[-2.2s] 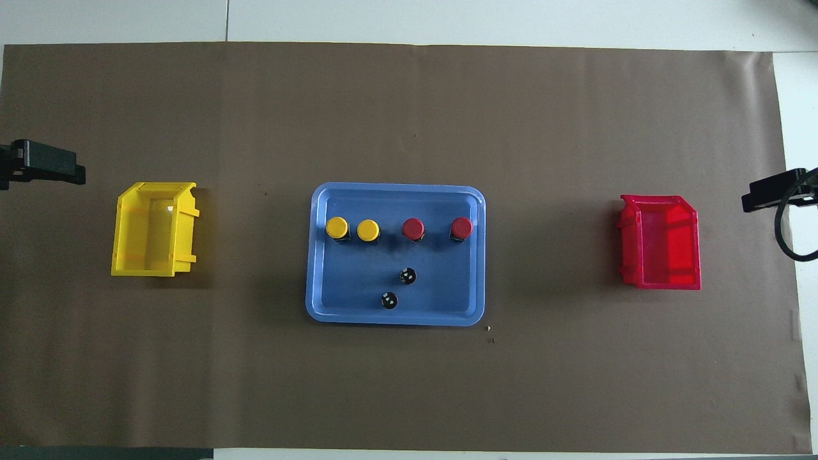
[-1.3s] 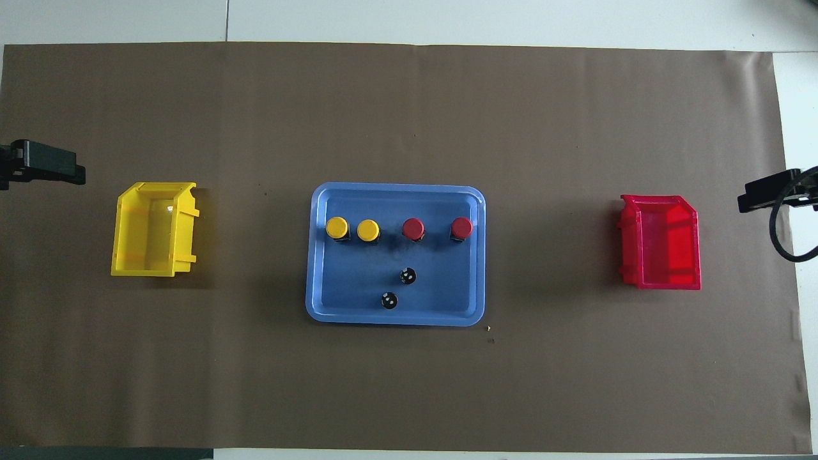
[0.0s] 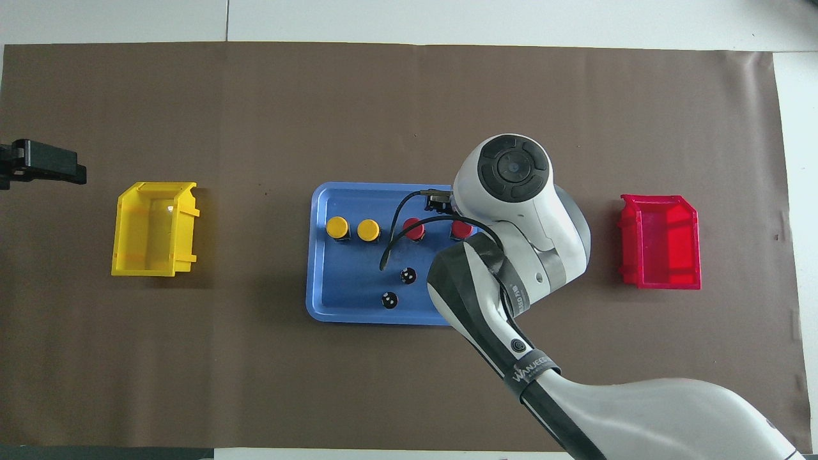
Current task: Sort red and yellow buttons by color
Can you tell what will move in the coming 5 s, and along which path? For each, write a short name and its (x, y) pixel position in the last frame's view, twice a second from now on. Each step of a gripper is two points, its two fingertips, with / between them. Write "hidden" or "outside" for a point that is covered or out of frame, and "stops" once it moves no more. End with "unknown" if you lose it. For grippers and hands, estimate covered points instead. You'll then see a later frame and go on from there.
red button: (460, 229) hidden hidden (607, 206) (633, 220) (669, 239) (665, 256) (663, 262) (663, 262) hidden (663, 262)
yellow button: (337, 229) (337, 229) (337, 229) (337, 229) (337, 229) (337, 229) (337, 229) (326, 225) (232, 201) (173, 217) (150, 239)
robot's left gripper: (76, 174)/(3, 180) (76, 174)/(3, 180) (76, 174)/(3, 181) (177, 170)/(117, 176) (328, 216)/(288, 218) (350, 225)/(313, 226) (351, 226)/(316, 226) (343, 219)/(323, 220) (247, 192)/(222, 192) (137, 208)/(114, 206) (153, 236)/(132, 233)
robot's right gripper: (488, 213)/(443, 208) (481, 224)/(443, 221) (477, 227)/(449, 226) (535, 199)/(511, 199) (704, 209)/(681, 213) (693, 231)/(672, 236) (683, 251)/(663, 256) (687, 253)/(655, 261) (664, 202)/(621, 212) (457, 205)/(412, 205) (430, 219)/(392, 220)

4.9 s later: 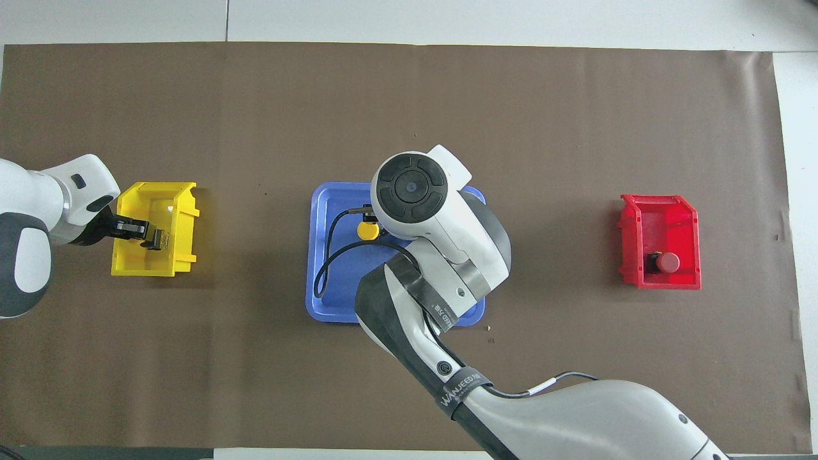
red button: hidden hidden hidden hidden (678, 203) (662, 218) (661, 224) stops
yellow button: (368, 230) (368, 230) (368, 230) (368, 230) (368, 230) hidden hidden (279, 190) (143, 171) (138, 190) (148, 205)
robot's left gripper: (149, 233)/(128, 230) (161, 240)/(133, 237) (113, 211)/(60, 204) (104, 170)/(34, 165) (363, 205)/(312, 208) (391, 224)/(344, 226) (374, 225)/(352, 226) (297, 181)/(274, 184) (131, 161)/(107, 160) (146, 186)/(124, 185) (150, 200)/(128, 199)
robot's right gripper: (431, 219)/(391, 219) (432, 227)/(398, 228) (428, 221)/(407, 221) (609, 174)/(584, 179) (704, 195)/(682, 201) (684, 214)/(663, 220) (676, 220)/(655, 226) (696, 216)/(653, 229) (793, 195)/(730, 211) outside/(760, 208) outside/(758, 205)

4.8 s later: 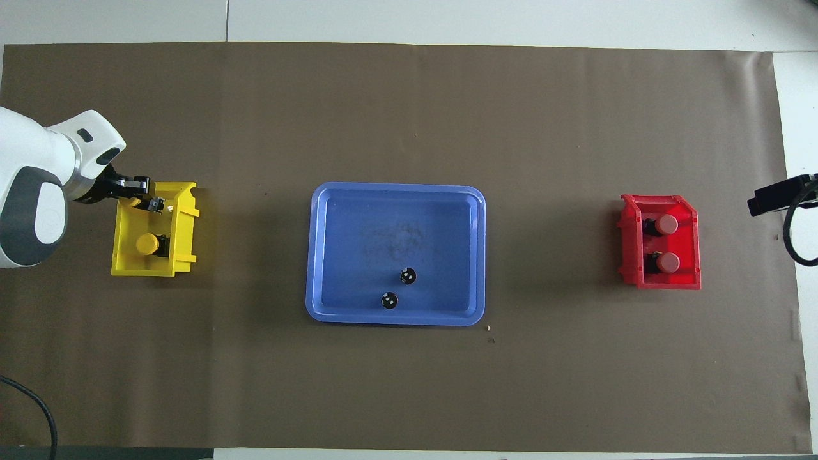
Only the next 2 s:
robot's left gripper: (144, 194)/(123, 193) (159, 206)/(137, 205) (158, 191)/(112, 188) (119, 150)/(57, 148) (91, 156)/(24, 154)

